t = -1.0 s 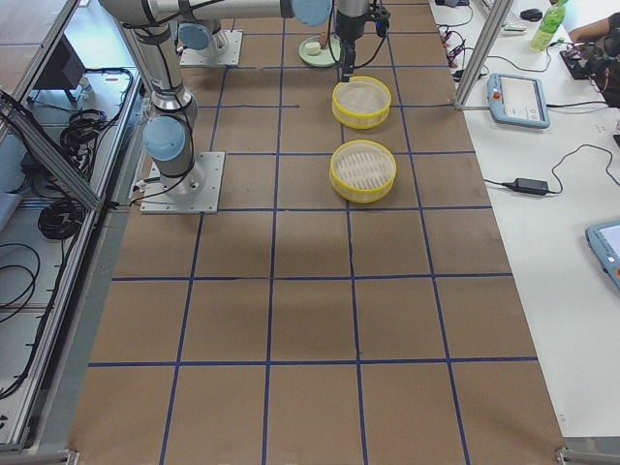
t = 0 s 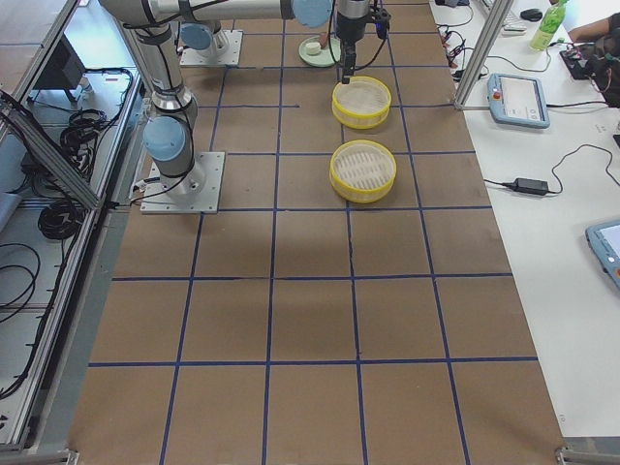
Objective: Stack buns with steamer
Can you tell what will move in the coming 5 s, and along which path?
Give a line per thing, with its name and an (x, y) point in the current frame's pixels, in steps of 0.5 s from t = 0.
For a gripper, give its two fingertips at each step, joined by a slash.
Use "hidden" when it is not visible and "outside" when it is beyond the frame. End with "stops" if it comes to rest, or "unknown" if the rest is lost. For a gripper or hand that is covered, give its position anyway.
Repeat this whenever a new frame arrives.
yellow steamer basket: (362, 171) (362, 171) (362, 171) (362, 171) (362, 171) (363, 171) (364, 171) (365, 170) (368, 163) (377, 144) (375, 124)
white bun: (313, 47) (313, 47) (313, 47) (313, 47) (313, 47) (326, 53) (344, 63) (351, 75) (357, 89) hidden hidden
robot's left gripper: outside/(326, 0) (326, 5)/(329, 16) (319, 21)/(321, 32) (314, 38)/(316, 49) (314, 48)/(314, 52) (331, 52)/(332, 53) (353, 70)/(354, 70) (355, 76)/(360, 76) (353, 71)/(363, 71) (352, 55)/(359, 61) (338, 32)/(338, 44)
robot's right gripper: (344, 64)/(346, 84) (351, 87)/(354, 108) (360, 127)/(363, 149) (362, 155)/(364, 177) (364, 169)/(365, 191) (367, 175)/(369, 197) (366, 184)/(367, 200) (367, 191)/(367, 195) (372, 190)/(372, 191) (382, 166)/(382, 168) (374, 118)/(373, 119)

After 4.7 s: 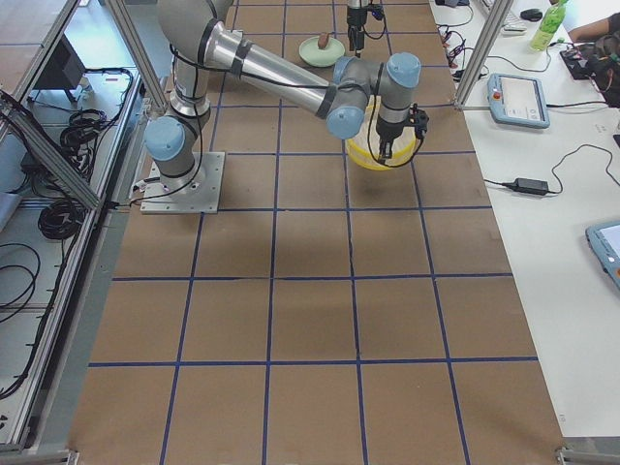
yellow steamer basket: (380, 139) (373, 117) (366, 95) (362, 86) stops
brown bun: (324, 40) hidden hidden hidden hidden hidden hidden hidden (369, 80) stops
robot's left gripper: (350, 46)/(354, 55) (332, 30)/(332, 43) (326, 34)/(325, 44) (326, 39)/(326, 41) (337, 41)/(337, 42) (355, 45)/(357, 45) (363, 50)/(365, 50) (358, 50)/(371, 48) (355, 45)/(373, 42) (339, 9)/(348, 16) outside
robot's right gripper: (381, 150)/(381, 152) (368, 108)/(367, 109) (358, 100)/(357, 102) (354, 102)/(354, 103) (355, 103)/(354, 104) (357, 103)/(357, 104) (357, 104)/(356, 106) (359, 102)/(357, 108) (362, 84)/(360, 99) (340, 57)/(341, 74) (330, 52)/(334, 71)

